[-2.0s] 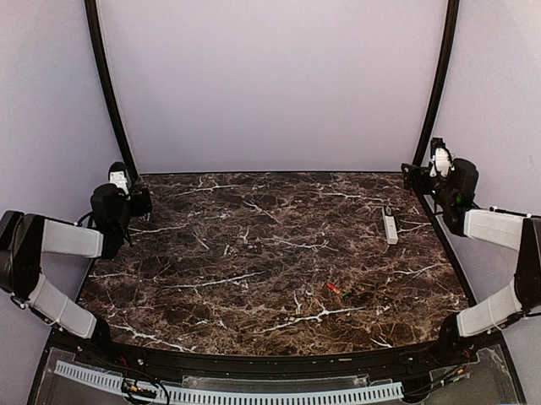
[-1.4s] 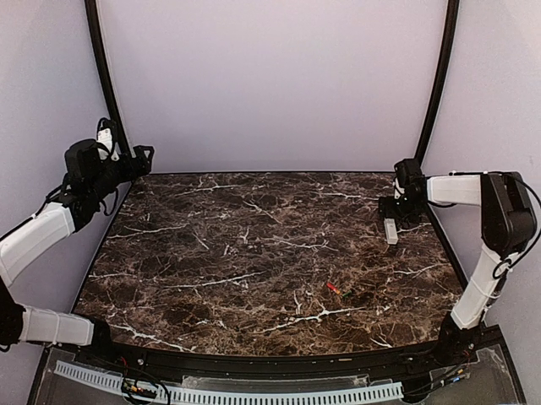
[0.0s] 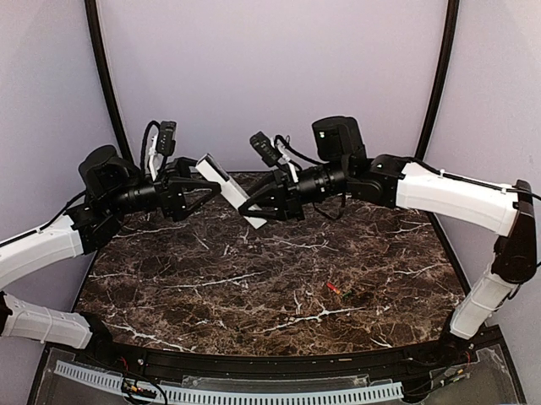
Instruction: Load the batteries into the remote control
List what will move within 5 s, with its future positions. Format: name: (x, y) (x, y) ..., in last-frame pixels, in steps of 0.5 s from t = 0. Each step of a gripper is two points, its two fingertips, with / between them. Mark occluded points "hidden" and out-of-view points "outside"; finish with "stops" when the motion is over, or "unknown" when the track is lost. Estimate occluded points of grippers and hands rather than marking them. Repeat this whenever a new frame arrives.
white remote control: (232, 191) (220, 205) (218, 197) (218, 195) (225, 189) (227, 192) (232, 185) (231, 184) (230, 180) (232, 174) (238, 163)
long white battery cover: (232, 191) (220, 205) (219, 196) (219, 194) (226, 188) (228, 191) (232, 184) (232, 182) (232, 178) (234, 172) (239, 160)
robot's left gripper: (219, 170)/(219, 187) (220, 172)/(219, 177) (218, 167)/(220, 169) (218, 169)/(221, 169) (212, 162)/(216, 182) (218, 172)/(218, 176) (220, 162)/(222, 162) (216, 159)/(221, 173) (222, 164)/(220, 179) (223, 160)/(223, 165) (229, 154)/(227, 153)
robot's right gripper: (240, 211)/(240, 204) (228, 221)/(228, 214) (219, 217)/(229, 192) (221, 209)/(228, 199) (228, 209)/(231, 202) (227, 219)/(227, 213) (223, 212)/(240, 186) (231, 202)/(237, 192) (228, 213)/(229, 202) (234, 224)/(241, 184) (237, 214)/(251, 163)

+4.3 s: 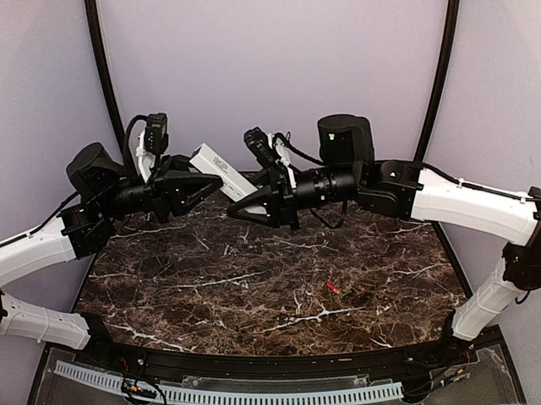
white remote control: (230, 180) (235, 168) (238, 160) (237, 154) stops
long white battery cover: (232, 178) (237, 166) (240, 157) (239, 152) stops
robot's left gripper: (223, 170)/(221, 179) (228, 158)/(227, 159) (228, 150)/(225, 147) (227, 148)/(224, 146) (226, 147)/(223, 144) (220, 141)/(217, 140) stops
robot's right gripper: (228, 213)/(229, 202) (251, 224)/(262, 168) (232, 205)/(249, 153) (234, 182)/(246, 154) (243, 163)/(249, 151) (254, 195)/(273, 149) (279, 183)/(289, 159) (260, 192)/(268, 164) (264, 175)/(270, 160) (269, 188)/(286, 148) (281, 176)/(290, 155)

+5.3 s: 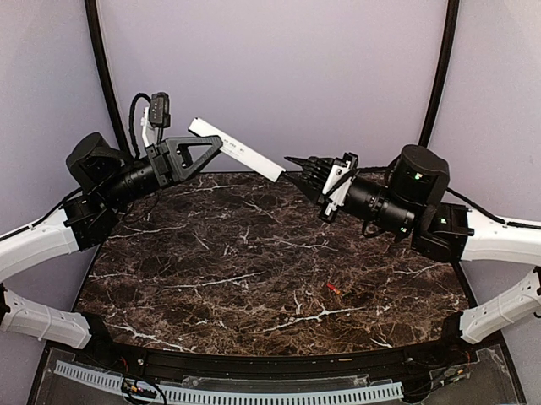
white remote control: (237, 150) (236, 149) (235, 151) (234, 155) (230, 158) (227, 160) (227, 170) (223, 196) (233, 210) (269, 277) (275, 296)
long white battery cover: (238, 148) (239, 145) (243, 135) (262, 148) (297, 225) (302, 253) stops
robot's left gripper: (222, 142)/(220, 141) (222, 142)/(220, 141) (222, 142)/(220, 141) (224, 151)/(225, 151) (216, 151)/(217, 152) (213, 152)/(215, 154) (216, 161)/(219, 165) (215, 181)/(211, 192) (216, 169)/(212, 198) (160, 141)/(191, 146) (161, 148)/(195, 152)
robot's right gripper: (281, 172)/(286, 161) (279, 171)/(281, 166) (280, 167)/(280, 167) (305, 125)/(305, 125) (322, 233)/(322, 233) (319, 261)/(326, 267) (302, 184)/(321, 175) (225, 206)/(230, 172) (226, 204)/(229, 195) (268, 287)/(275, 282) (272, 302)/(280, 296)

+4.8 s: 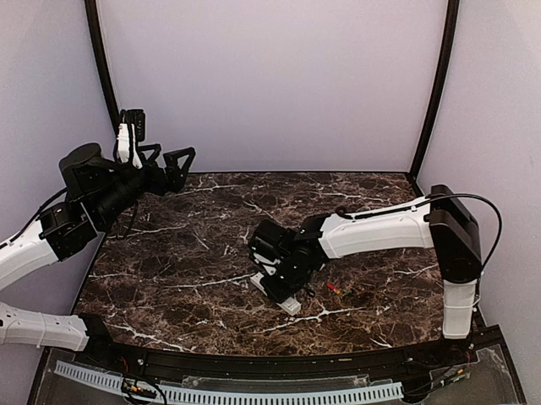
red battery: (333, 289) (333, 289) (333, 289) (333, 289) (333, 289) (321, 290) (288, 297) (280, 306) (283, 312) stops
robot's right gripper: (272, 298)/(279, 293) (264, 309)/(289, 288) (318, 275)/(334, 267) (330, 286)/(337, 281) (330, 286)/(333, 284) (330, 286)/(331, 285) (277, 293)/(278, 293) (276, 300)/(278, 299) (280, 304)/(281, 303) stops

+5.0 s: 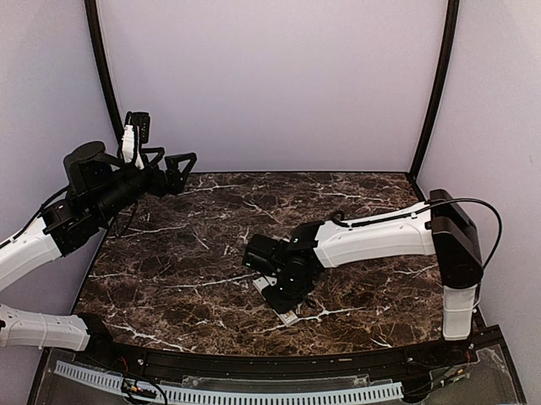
red battery: (283, 312) (283, 312) hidden (281, 311) (281, 311) (281, 311) (287, 310) (295, 308) stops
robot's left gripper: (164, 151)/(195, 156) (164, 151)/(195, 156) (164, 151)/(195, 156) (199, 172)/(223, 192) (259, 263)/(249, 299) (276, 279)/(259, 309) (275, 288)/(266, 306) (280, 294)/(277, 311) (277, 284)/(276, 311) (260, 257)/(264, 290) (245, 250)/(251, 284)
robot's right gripper: (280, 307)/(285, 303) (279, 309)/(287, 303) (282, 314)/(290, 309) (279, 312)/(290, 304) (299, 304)/(314, 296) (304, 301)/(319, 295) (305, 293)/(319, 290) (314, 283)/(326, 281) (340, 283)/(356, 280) (330, 263)/(333, 239) (351, 300)/(344, 280)

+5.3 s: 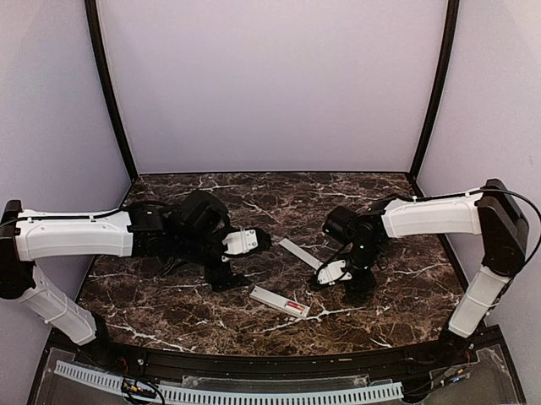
green battery: (347, 293) hidden hidden hidden (265, 167) (269, 154) (269, 154) hidden hidden hidden hidden
robot's left gripper: (243, 250)/(249, 284) (243, 250)/(249, 284) (243, 251)/(249, 284) (240, 215)/(252, 247) (255, 161)/(262, 180) (265, 159)/(270, 171) (270, 163)/(270, 165) (254, 180)/(256, 183) (254, 211)/(254, 215) (264, 239)/(263, 241) (266, 239)/(265, 241)
robot's right gripper: (350, 301)/(343, 283) (345, 298)/(342, 292) (341, 299)/(341, 299) (298, 209)/(298, 209) (266, 153)/(267, 153) (272, 142)/(272, 142) (271, 143)/(271, 143) (300, 134)/(315, 135) (279, 205)/(294, 205) (268, 244)/(280, 236) (268, 252)/(272, 249)

